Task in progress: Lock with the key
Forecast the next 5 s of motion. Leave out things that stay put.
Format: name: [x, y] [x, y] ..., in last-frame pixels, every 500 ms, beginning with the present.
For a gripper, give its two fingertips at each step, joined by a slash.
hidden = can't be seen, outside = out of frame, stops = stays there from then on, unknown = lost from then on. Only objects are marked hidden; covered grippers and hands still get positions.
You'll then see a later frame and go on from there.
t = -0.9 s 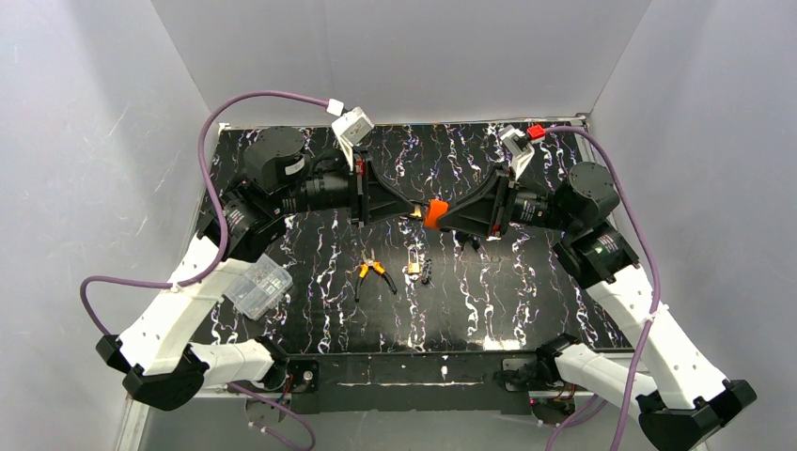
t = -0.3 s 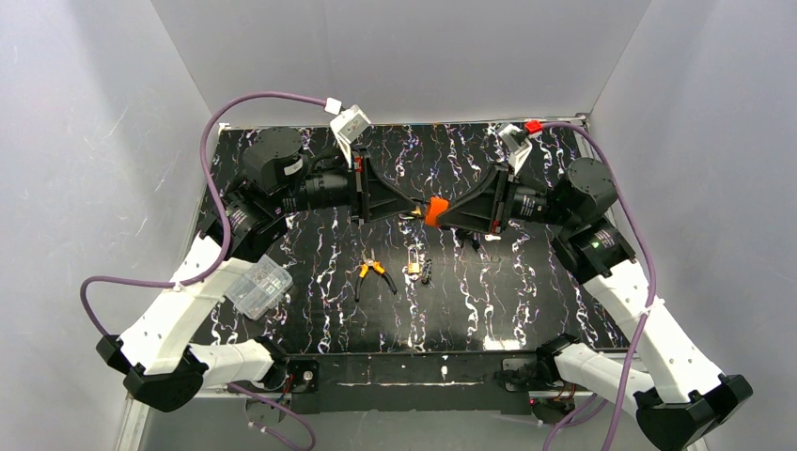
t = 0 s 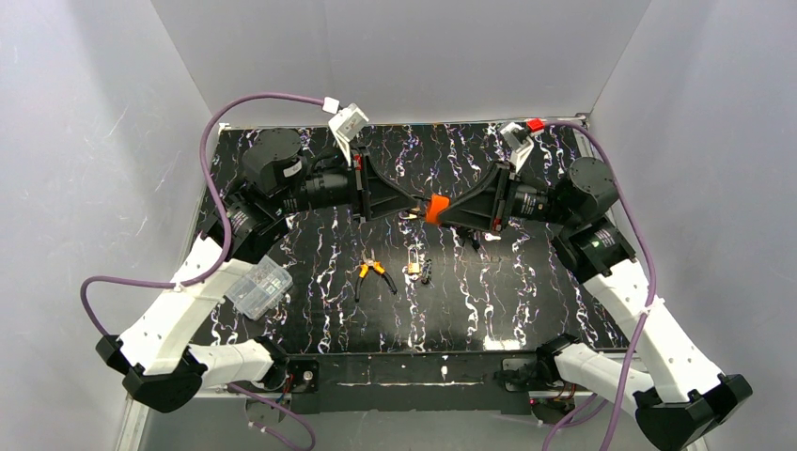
orange padlock: [436, 209] [435, 203] [436, 201] [436, 199] [434, 203] [424, 213] [422, 211] [425, 208] [425, 207] [413, 194] [412, 202]
small black-headed key: hidden hidden hidden hidden hidden [444, 224] [442, 222] [448, 218] [449, 218] [453, 218] [475, 218]
robot's left gripper: [419, 202]/[420, 203] [421, 197]/[422, 198] [426, 196]/[427, 197] [428, 196]/[429, 197] [427, 195]/[429, 196] [410, 202]/[411, 202] [410, 200]/[411, 200] [414, 197]/[415, 197] [414, 195]/[415, 195] [400, 183]/[400, 183] [401, 193]/[402, 192]
robot's right gripper: [436, 213]/[436, 210] [435, 206]/[434, 203] [436, 204]/[436, 201] [434, 203]/[435, 201] [434, 204]/[435, 201] [450, 207]/[456, 194] [458, 209]/[459, 201] [450, 217]/[449, 214] [449, 215]/[449, 215] [459, 214]/[459, 214] [486, 216]/[486, 216]

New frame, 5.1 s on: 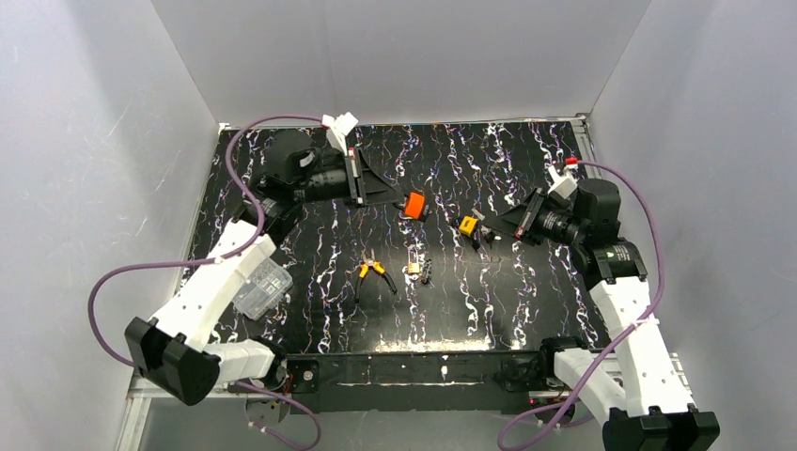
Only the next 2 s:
orange padlock: [412, 204] [434, 235] [455, 265] stops
small black-headed key: [481, 218] [482, 244] [484, 270] [485, 276] [487, 278]
robot's left gripper: [404, 197]/[405, 197] [450, 253]/[451, 253] [454, 265]/[455, 264] [447, 260]/[459, 258] [424, 246]/[449, 244]
robot's right gripper: [487, 221]/[487, 221] [490, 260]/[490, 260] [486, 270]/[486, 270] [481, 264]/[488, 269] [461, 259]/[472, 264]

